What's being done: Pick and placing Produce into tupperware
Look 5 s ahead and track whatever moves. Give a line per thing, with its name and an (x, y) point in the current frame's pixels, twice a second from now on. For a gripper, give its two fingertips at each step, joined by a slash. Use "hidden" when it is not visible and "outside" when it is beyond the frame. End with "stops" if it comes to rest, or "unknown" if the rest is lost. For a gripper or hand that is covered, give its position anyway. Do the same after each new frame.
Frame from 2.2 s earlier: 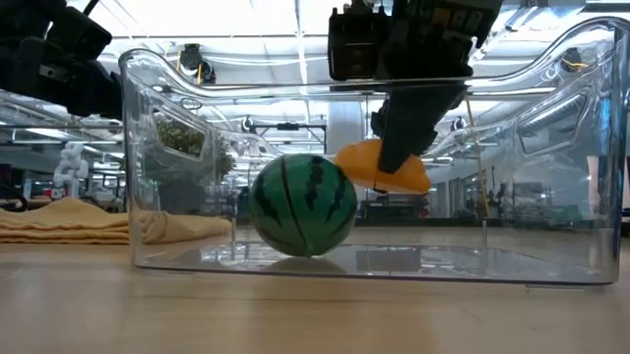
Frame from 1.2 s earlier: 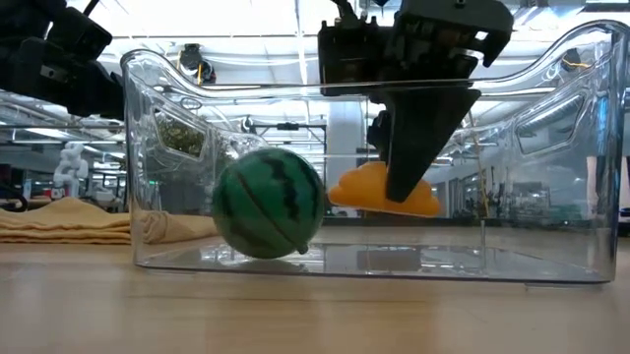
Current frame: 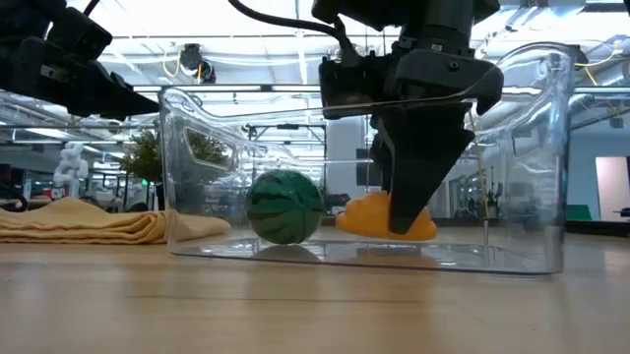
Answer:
green toy watermelon: (285, 206) (276, 206) (273, 206) (291, 207) (304, 207) stops
orange toy croissant: (386, 217) (377, 214) (370, 213) (381, 221) (393, 223) stops
clear plastic bin: (370, 175) (361, 174) (355, 174) (359, 178) stops
robot's right gripper: (400, 233)/(392, 232) (405, 236)/(394, 235) (374, 228)/(373, 230) (396, 238)/(394, 233) (403, 239)/(400, 234) (406, 239)/(402, 235) (404, 235)/(400, 231) (390, 197)/(387, 196) (362, 154)/(359, 157) (340, 77)/(340, 77) (347, 33)/(347, 33)

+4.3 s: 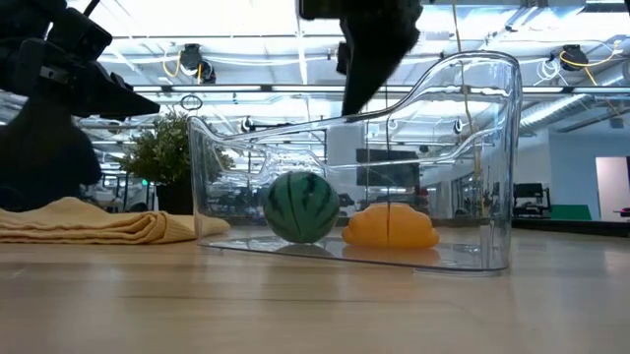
robot's left gripper: (157, 110)/(155, 109) (157, 111)/(155, 110) (157, 111)/(155, 110) (158, 112)/(156, 111) (158, 112)/(156, 111) (164, 82)/(163, 81) (161, 76)/(159, 75) (160, 81)/(158, 80) (160, 82)/(158, 82) stops
robot's right gripper: (353, 117)/(352, 117) (336, 41)/(336, 41) outside outside outside outside (477, 12)/(477, 12) (481, 26)/(481, 26) (490, 5)/(490, 5) outside outside

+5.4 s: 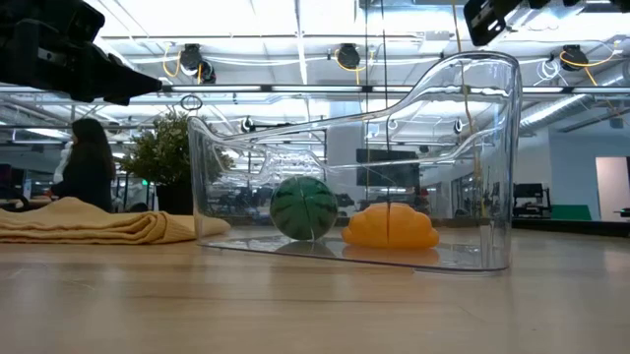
robot's left gripper: (159, 86)/(157, 85) (159, 86)/(157, 86) (158, 91)/(156, 90) (158, 91)/(156, 90) (158, 92)/(156, 91) (157, 96)/(154, 96) (156, 99)/(154, 98) stops
robot's right gripper: outside outside outside outside outside/(520, 6) outside outside outside outside outside outside

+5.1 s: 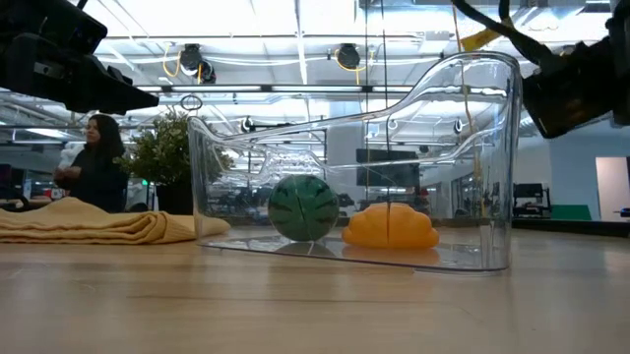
purple toy eggplant: hidden (627, 235) (626, 228) (620, 186) (601, 115) (579, 87) (582, 72) (586, 58) (602, 32) (603, 23) (602, 9)
robot's right gripper: outside outside outside outside (624, 110)/(620, 139) (573, 86)/(569, 117) (572, 84)/(568, 115) (591, 65)/(575, 101) outside/(602, 63) outside/(584, 51) outside/(574, 26)

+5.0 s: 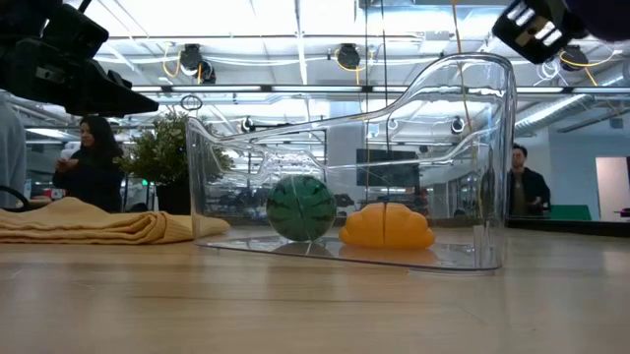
purple toy eggplant: (602, 9) hidden hidden hidden hidden hidden hidden hidden hidden (517, 15) (508, 30)
robot's right gripper: outside/(574, 26) outside outside outside outside outside outside outside outside outside/(489, 15) (490, 12)/(479, 26)

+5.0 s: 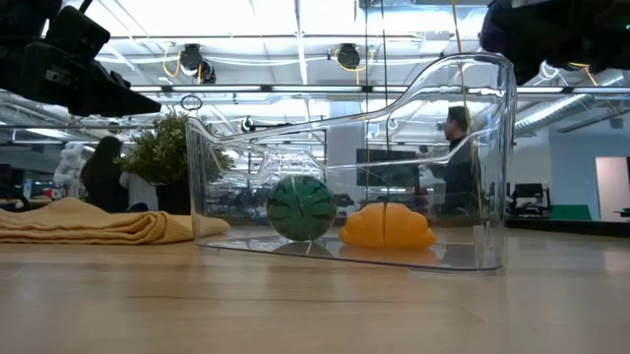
purple toy eggplant: (508, 30) (500, 61) (500, 66) (489, 57) (443, 38) (408, 49) (386, 68) (386, 73) (383, 94) (384, 109) (387, 114)
robot's right gripper: (490, 12)/(479, 26) (488, 52)/(477, 63) (489, 59)/(478, 70) (476, 48)/(466, 61) (426, 31)/(418, 46) (392, 43)/(386, 62) (374, 55)/(369, 80) (374, 62)/(370, 91) (372, 107)/(368, 138) (371, 101)/(366, 130) (397, 132)/(377, 148)

